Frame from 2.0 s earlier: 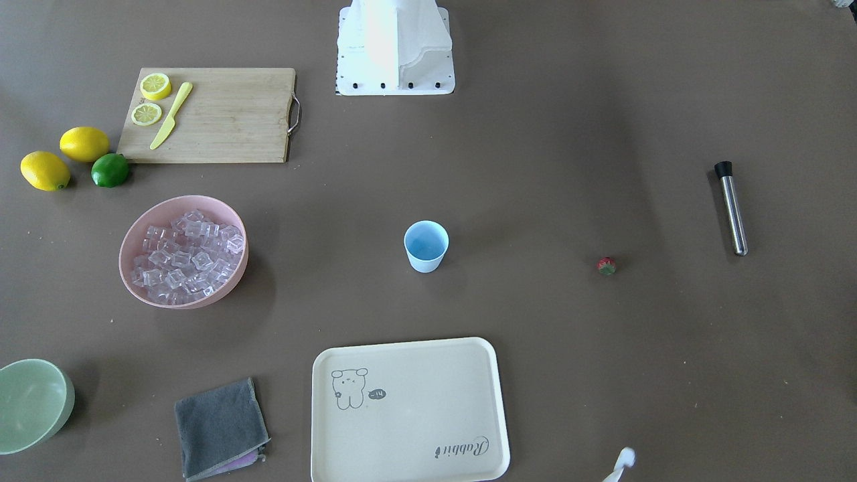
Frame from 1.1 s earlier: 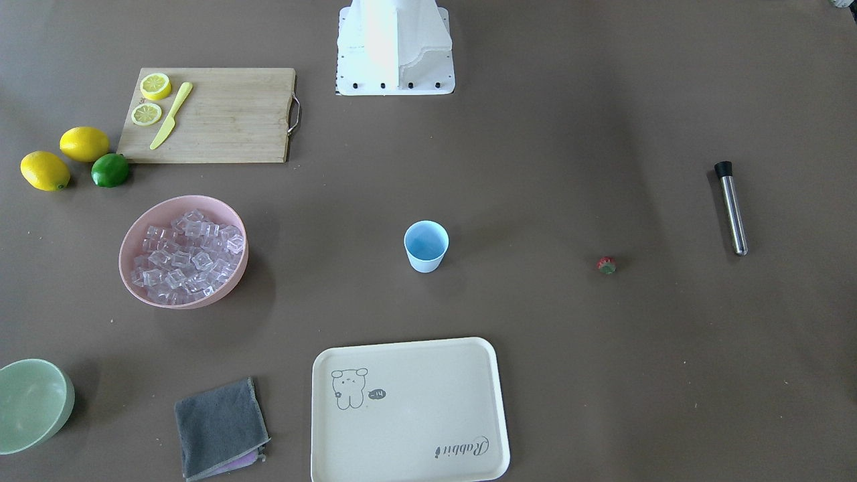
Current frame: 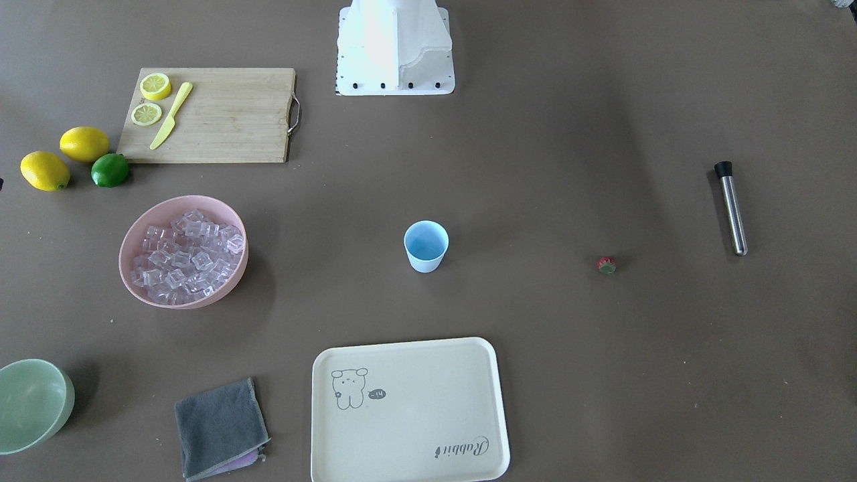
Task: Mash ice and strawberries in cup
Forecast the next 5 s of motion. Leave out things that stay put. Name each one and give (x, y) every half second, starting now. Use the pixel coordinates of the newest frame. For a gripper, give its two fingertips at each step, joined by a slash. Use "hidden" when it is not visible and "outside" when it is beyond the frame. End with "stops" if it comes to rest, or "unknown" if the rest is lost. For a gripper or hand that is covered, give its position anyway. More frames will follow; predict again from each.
robot's right gripper: outside (133, 214)/(73, 234) (181, 234)/(125, 249) (190, 251)/(136, 264) (187, 265)/(134, 277) (182, 271)/(134, 277) (173, 280)/(127, 276) (169, 282)/(129, 275) (174, 281)/(137, 274) (168, 284)/(140, 278) (168, 283)/(149, 279)

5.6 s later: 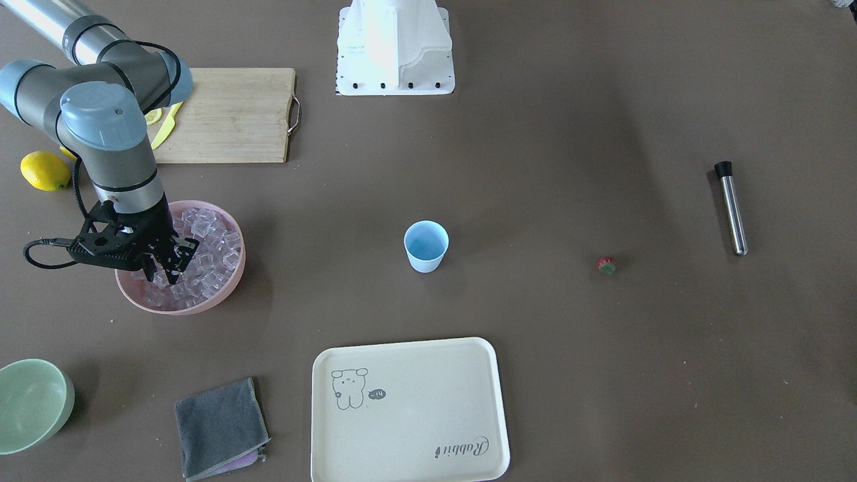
clear ice cube: (161, 277) (166, 276) (181, 272) (290, 241) (361, 228) (385, 237) (410, 245) (424, 250) stops
robot's right gripper: (172, 280)/(154, 277) (170, 281)/(151, 278) (189, 274)/(171, 272) (297, 243)/(280, 240) (403, 221)/(387, 219) (437, 231)/(421, 231) (437, 233)/(420, 233) (419, 231)/(380, 232) (304, 233)/(255, 232) (216, 251)/(167, 244) (186, 254)/(142, 246)

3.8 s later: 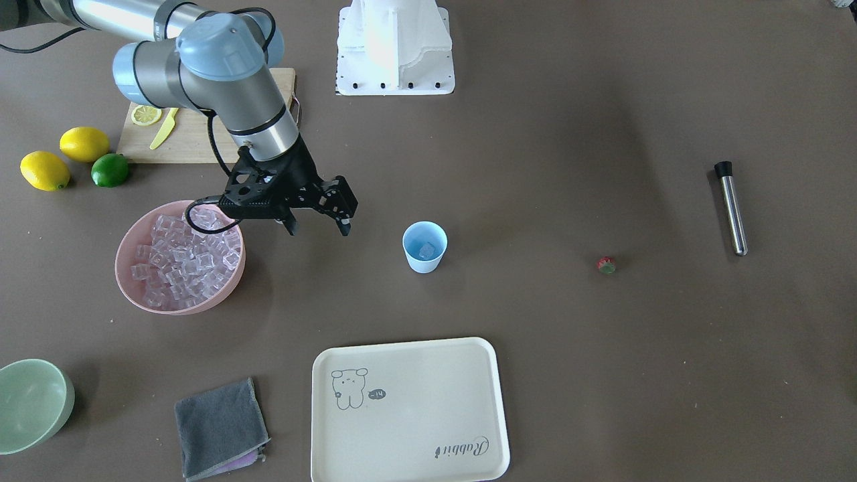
robot's right gripper: (346, 233)/(298, 233) (238, 246)/(188, 241) (195, 253)/(148, 245) (194, 251)/(151, 243) (208, 244)/(169, 237) (210, 241)/(183, 236) (204, 241)/(186, 238) (200, 241)/(190, 239) (211, 240)/(190, 237) (214, 240)/(182, 234) (205, 240)/(177, 234)

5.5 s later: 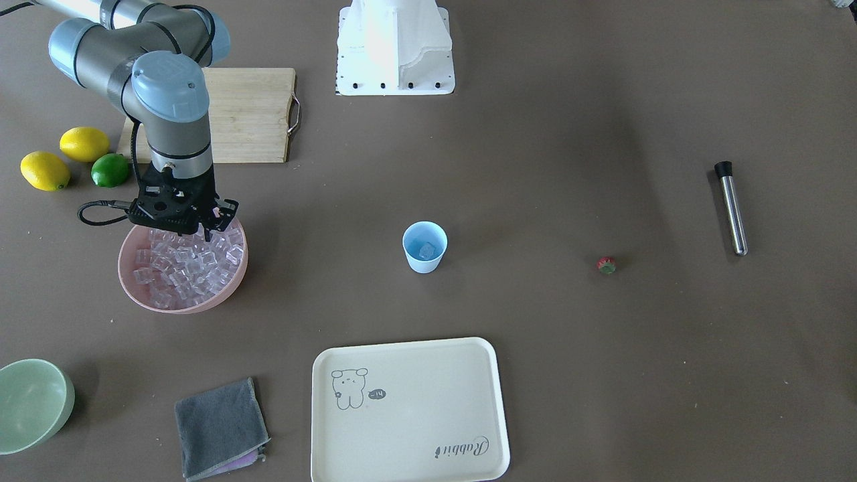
clear ice cube: (198, 234) (198, 234) (201, 233) (230, 235) (292, 236) (365, 236) (420, 238) (423, 245) stops
robot's right gripper: (208, 238)/(182, 232) (208, 236)/(186, 232) (206, 236)/(190, 233) (226, 241)/(209, 238) (328, 234)/(311, 231) (415, 245)/(400, 244) (432, 243)/(417, 243) (441, 240)/(405, 239) (385, 239)/(331, 239) (250, 238)/(193, 243) (209, 242)/(153, 239)

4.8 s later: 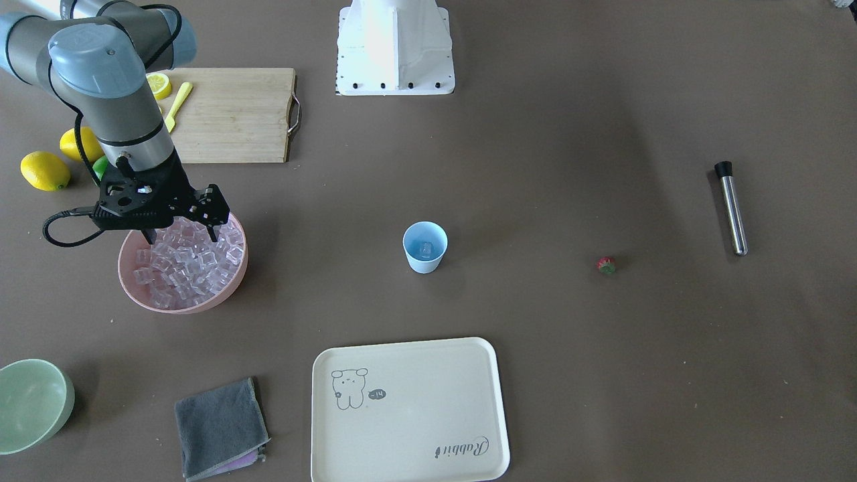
robot's right gripper: (215, 238)/(158, 240) (206, 250)/(152, 241) (206, 244)/(151, 239) (202, 236)/(153, 238) (186, 232)/(136, 238) (175, 232)/(129, 241) (171, 235)/(138, 241) (176, 233)/(142, 240) (176, 231)/(142, 237) (174, 231)/(148, 236) (169, 232)/(155, 235)

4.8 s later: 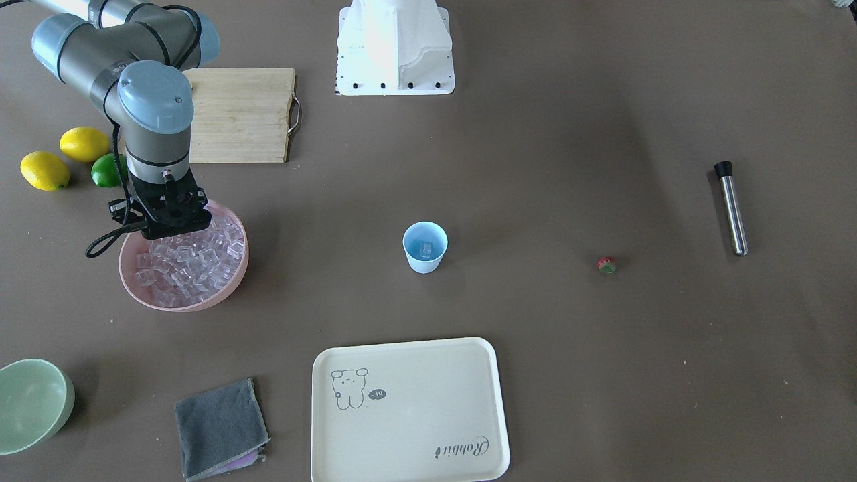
clear ice cube: hidden hidden (226, 218) (300, 222) (391, 227) (424, 236) (424, 248) stops
robot's left gripper: outside outside outside outside outside outside outside outside outside outside/(825, 234) (799, 260)/(748, 256)
robot's right gripper: (170, 232)/(151, 236) (168, 230)/(154, 232) (211, 221)/(196, 223) (348, 243)/(335, 245) (424, 235)/(411, 238) (431, 233)/(418, 236) (432, 232)/(414, 237) (404, 242)/(353, 255) (235, 267)/(176, 285) outside outside

